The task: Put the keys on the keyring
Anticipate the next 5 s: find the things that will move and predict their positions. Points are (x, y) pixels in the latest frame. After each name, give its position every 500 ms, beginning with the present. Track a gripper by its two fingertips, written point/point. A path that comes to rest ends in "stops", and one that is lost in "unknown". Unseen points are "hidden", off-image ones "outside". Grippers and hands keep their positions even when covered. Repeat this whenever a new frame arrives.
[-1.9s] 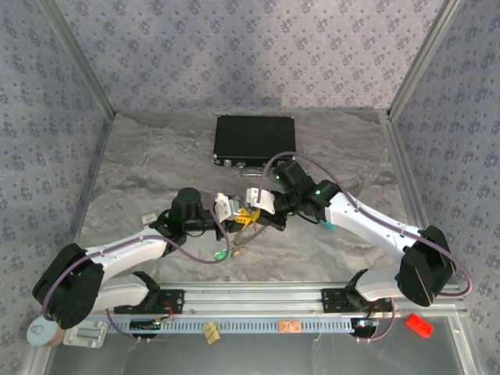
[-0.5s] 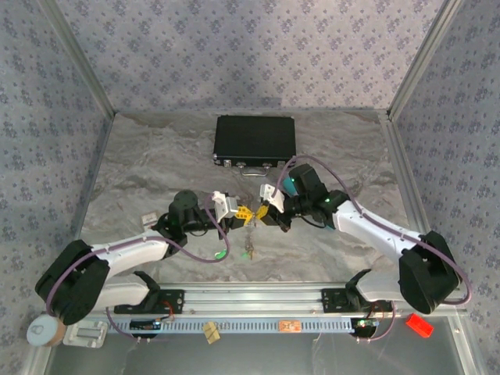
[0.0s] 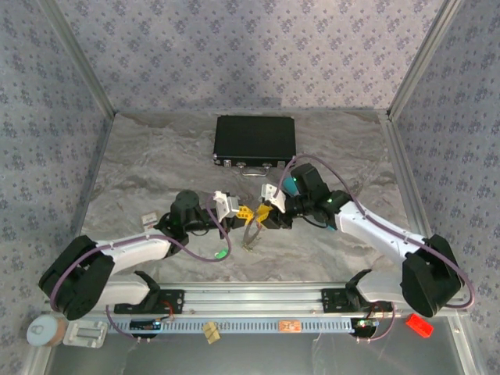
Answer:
key with green tag: (246, 249) (237, 247) (233, 244) (229, 241) (241, 249) (248, 252) (251, 252) (259, 248) (243, 249) (240, 245) (250, 251)
key with yellow tag: (249, 250) (237, 247) (236, 245) (234, 243) (241, 254) (245, 252) (248, 251) (259, 245) (246, 250) (242, 246) (251, 252)

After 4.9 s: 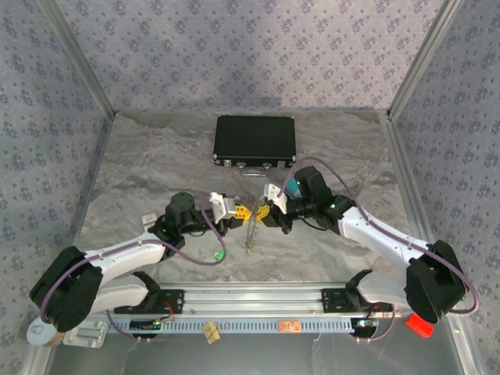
large metal keyring disc: (252, 226) (255, 229) (245, 220) (212, 207) (203, 202) (227, 207) (232, 209) stops
key with green tag: (248, 250) (254, 255) (254, 248) (222, 228) (202, 217) (208, 224) stops
key with yellow tag: (249, 251) (260, 257) (261, 249) (229, 227) (207, 219) (211, 230) (216, 232) stops
robot's left gripper: (250, 214)/(250, 214) (248, 209)/(251, 221) (203, 180)/(227, 200) (136, 175)/(166, 170) (135, 181)/(163, 170) (141, 179)/(168, 168) (142, 172)/(168, 160) (156, 167)/(182, 159) (165, 165)/(189, 159) stops
robot's right gripper: (256, 218)/(257, 218) (259, 216)/(259, 216) (250, 207)/(250, 207) (200, 193)/(200, 193) (222, 192)/(222, 192) (256, 213)/(256, 213) (267, 232)/(268, 223) (263, 204)/(268, 196) (256, 210)/(259, 203) (253, 211)/(256, 205) (253, 215)/(257, 210)

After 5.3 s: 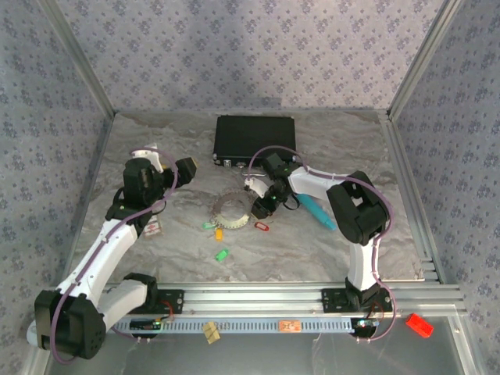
robot's right gripper: (254, 215)/(257, 212) (255, 216)/(256, 215) (253, 215)/(255, 212) (253, 215)/(256, 211) (251, 210)/(254, 205) (242, 206)/(246, 201) (244, 216)/(249, 211) (248, 216)/(251, 212) (250, 216)/(252, 213) (247, 218)/(251, 214) (250, 204)/(255, 201)

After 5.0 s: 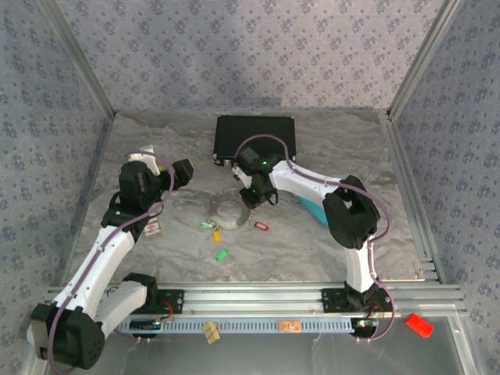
key with red tag: (260, 226) (260, 226) (260, 226) (260, 226) (260, 226) (257, 224) (250, 216) (242, 211) (238, 215) stops
key with green tag: (206, 226) (206, 226) (206, 226) (206, 226) (206, 226) (206, 226) (209, 225) (213, 225) (221, 224) (227, 225) (231, 229)
key with yellow tag: (216, 235) (216, 235) (216, 235) (216, 235) (216, 235) (216, 235) (220, 233) (223, 230) (223, 230) (225, 231) (230, 234)
robot's left gripper: (163, 168)/(187, 161) (163, 168)/(187, 162) (163, 168)/(187, 162) (163, 168)/(187, 162) (163, 168)/(187, 162) (163, 168)/(187, 162) (183, 170)/(206, 175) (213, 188)/(219, 195) (227, 196)/(230, 202) (231, 194)/(233, 200) (233, 197)/(235, 202)
robot's right gripper: (250, 204)/(255, 201) (249, 208)/(254, 205) (250, 211)/(254, 209) (248, 211)/(251, 209) (249, 212)/(251, 210) (250, 210)/(250, 210) (243, 200)/(243, 199) (240, 193)/(240, 193) (237, 193)/(237, 193) (235, 195)/(235, 195) (233, 197)/(233, 197)

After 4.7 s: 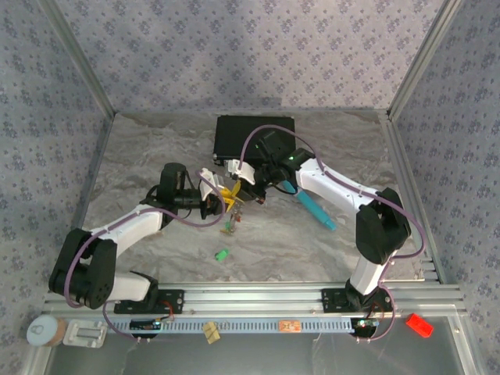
key with green tag: (228, 226) (233, 231) (230, 231) (233, 233) (233, 234) (232, 234) (235, 236) (237, 237) (231, 237) (230, 237) (231, 232)
key with yellow tag: (226, 231) (234, 236) (231, 237) (233, 239) (233, 240) (233, 241) (237, 241) (239, 242) (233, 245) (233, 243) (237, 237)
robot's right gripper: (234, 196)/(234, 196) (233, 197)/(233, 197) (248, 192)/(249, 185) (246, 210)/(246, 205) (242, 207)/(243, 200) (241, 208)/(241, 203) (241, 205)/(241, 204) (241, 205)/(241, 205) (241, 208)/(241, 208) (256, 204)/(257, 196) (277, 176)/(285, 168)

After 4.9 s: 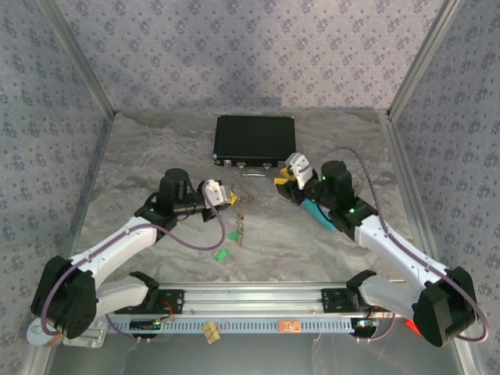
large metal keyring disc: (238, 210) (220, 199) (207, 190) (204, 188) (201, 189) (202, 189) (201, 189) (209, 195) (228, 215) (236, 225) (234, 223)
key with red tag: (241, 216) (224, 202) (213, 192) (211, 190) (207, 190) (206, 189) (206, 190) (212, 196) (231, 218) (239, 230) (235, 230)
key with green tag: (221, 255) (221, 255) (221, 255) (221, 255) hidden hidden hidden (270, 233) (265, 226) (265, 234) (270, 255)
key with green tag: (233, 236) (224, 217) (219, 205) (215, 205) (209, 204) (212, 203) (213, 206) (218, 212) (238, 242) (242, 258) (234, 256)
key with yellow tag: (240, 241) (225, 220) (217, 205) (215, 204) (212, 206) (216, 205) (215, 209) (218, 215) (237, 241) (240, 255) (232, 254)
robot's left gripper: (235, 198)/(235, 198) (218, 182)/(218, 182) (201, 176)/(201, 176) (197, 174)/(197, 174) (193, 174)/(193, 174) (193, 174)/(193, 174) (193, 174)/(193, 174) (200, 177)/(200, 177) (228, 204)/(228, 204) (234, 213)/(234, 213) (233, 210)/(233, 210)
robot's right gripper: (275, 180)/(281, 173) (258, 203)/(263, 196) (230, 248)/(232, 239) (220, 253)/(229, 250) (214, 254)/(222, 253) (215, 255)/(220, 254) (215, 254)/(216, 254) (249, 234)/(249, 234) (265, 214)/(265, 214) (262, 218)/(262, 218) (266, 249)/(266, 249)

